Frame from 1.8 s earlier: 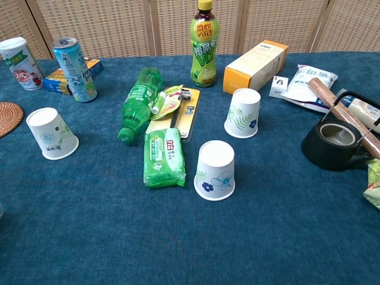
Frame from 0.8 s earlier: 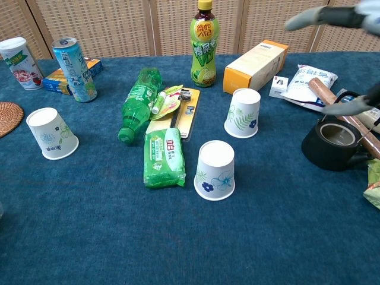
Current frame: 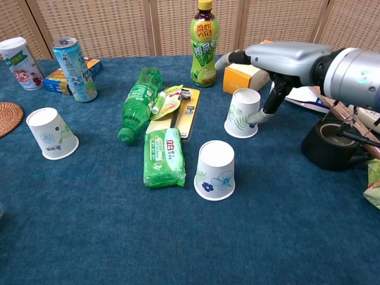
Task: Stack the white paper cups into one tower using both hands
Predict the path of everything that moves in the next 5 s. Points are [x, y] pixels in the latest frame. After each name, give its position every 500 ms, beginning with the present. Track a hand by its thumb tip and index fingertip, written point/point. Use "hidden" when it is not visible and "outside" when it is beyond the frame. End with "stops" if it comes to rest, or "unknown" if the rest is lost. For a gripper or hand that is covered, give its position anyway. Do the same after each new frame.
white paper cup with green fern print: [243, 113] [243, 113] [243, 113] [246, 106] [251, 88] [240, 112] [221, 131] [214, 140] [215, 152] [210, 169] [210, 169]
right robot hand: [248, 121]/[216, 68] [250, 121]/[227, 82] [249, 122]/[231, 94] [250, 111]/[235, 87] [258, 94]/[237, 65] [249, 121]/[221, 90] [230, 140]/[200, 109] [223, 150]/[191, 118] [226, 158]/[188, 119] [233, 156]/[182, 91] [305, 124]/[273, 48]

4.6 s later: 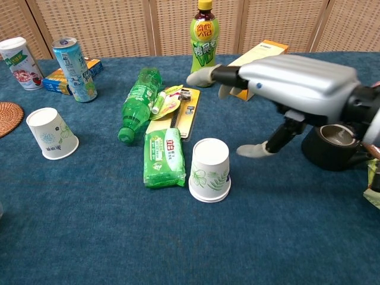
white paper cup with flowers and lettering: [52, 134] [52, 134] [52, 134] [52, 134] [52, 134] [52, 134] [52, 134] [58, 122] [85, 102] [144, 97] [191, 117]
left robot hand: outside outside outside outside outside [33, 139]/[57, 96] [46, 141]/[65, 109] [51, 128]/[70, 102] [75, 108]/[101, 79] [129, 104]/[163, 71] [177, 124]/[211, 91]
right robot hand: [237, 151]/[188, 81] [322, 117]/[294, 40] [372, 96]/[359, 15] outside outside outside outside outside outside outside outside

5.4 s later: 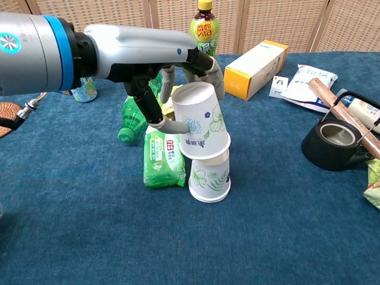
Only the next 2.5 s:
white paper cup with flowers and lettering: [201, 121] [207, 133] [209, 152] [210, 166] stops
left robot hand: [188, 129]/[221, 98] [194, 139]/[227, 110] [194, 147]/[231, 113] [177, 129]/[222, 78] [49, 106]/[92, 44] outside

